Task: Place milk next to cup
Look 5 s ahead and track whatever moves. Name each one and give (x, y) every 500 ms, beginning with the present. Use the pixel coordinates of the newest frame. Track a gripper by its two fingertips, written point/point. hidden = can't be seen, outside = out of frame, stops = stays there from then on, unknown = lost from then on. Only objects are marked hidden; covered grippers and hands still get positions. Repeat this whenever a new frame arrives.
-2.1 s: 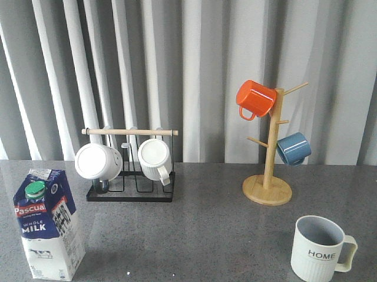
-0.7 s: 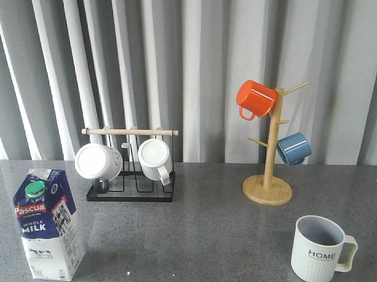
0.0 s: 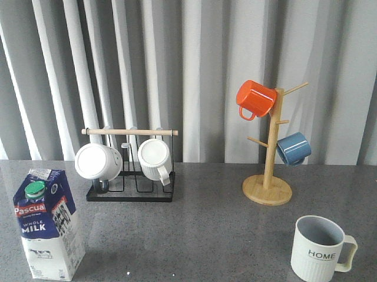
white HOME mug: (320, 248) (320, 248) (320, 248) (320, 248) (320, 248) (321, 248) (330, 244) (289, 218) (235, 252) (231, 267) (231, 268)
robot's right gripper: outside outside outside outside (370, 269)/outside (357, 262)/outside (360, 244)/(362, 244) (308, 201)/(310, 201) (265, 248)/(266, 248) (260, 270)/(267, 267) (277, 264)/(303, 255)

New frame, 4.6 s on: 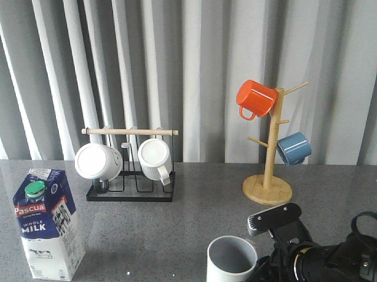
blue and white milk carton: (50, 225) (50, 225) (50, 225) (50, 225) (50, 225) (50, 225) (50, 225) (50, 225) (52, 225) (94, 210) (147, 191)
robot's left gripper: outside outside outside outside outside outside/(31, 159) (13, 173)/(45, 173) (28, 189)/(59, 189) (37, 195)/(58, 195) (71, 175)/(87, 173) (133, 138)/(148, 135)
robot's right gripper: (260, 273)/(272, 268) (289, 255)/(317, 245) outside outside stops

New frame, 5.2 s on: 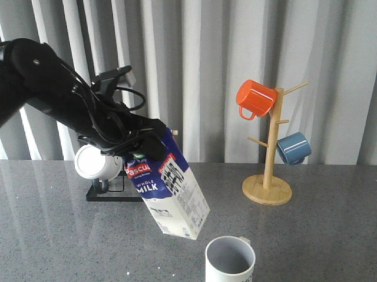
blue and white milk carton: (167, 184) (174, 205) (177, 217) (177, 217) (177, 219) (179, 221) (183, 222) stops
robot's left gripper: (145, 154)/(161, 153) (160, 177)/(176, 177) (162, 186)/(177, 186) (162, 186)/(177, 186) (161, 186)/(178, 187) (160, 186)/(183, 186) (157, 168)/(181, 168) (130, 109)/(155, 107) (55, 56)/(55, 56) outside outside

